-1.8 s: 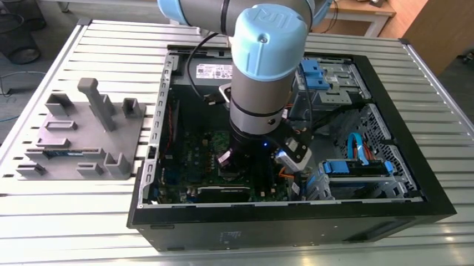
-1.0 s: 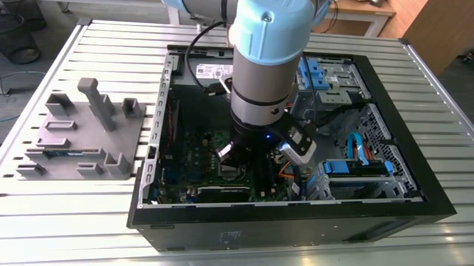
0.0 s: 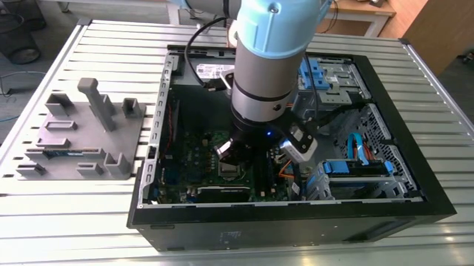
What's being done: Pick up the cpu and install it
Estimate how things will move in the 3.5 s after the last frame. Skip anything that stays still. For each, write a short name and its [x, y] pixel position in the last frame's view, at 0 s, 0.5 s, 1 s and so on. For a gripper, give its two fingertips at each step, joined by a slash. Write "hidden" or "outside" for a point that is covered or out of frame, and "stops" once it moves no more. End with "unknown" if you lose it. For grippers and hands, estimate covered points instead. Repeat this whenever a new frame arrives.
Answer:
gripper: [250, 170]/[250, 170] [245, 170]/[245, 170] [243, 170]/[243, 170] [237, 169]/[236, 169] stops

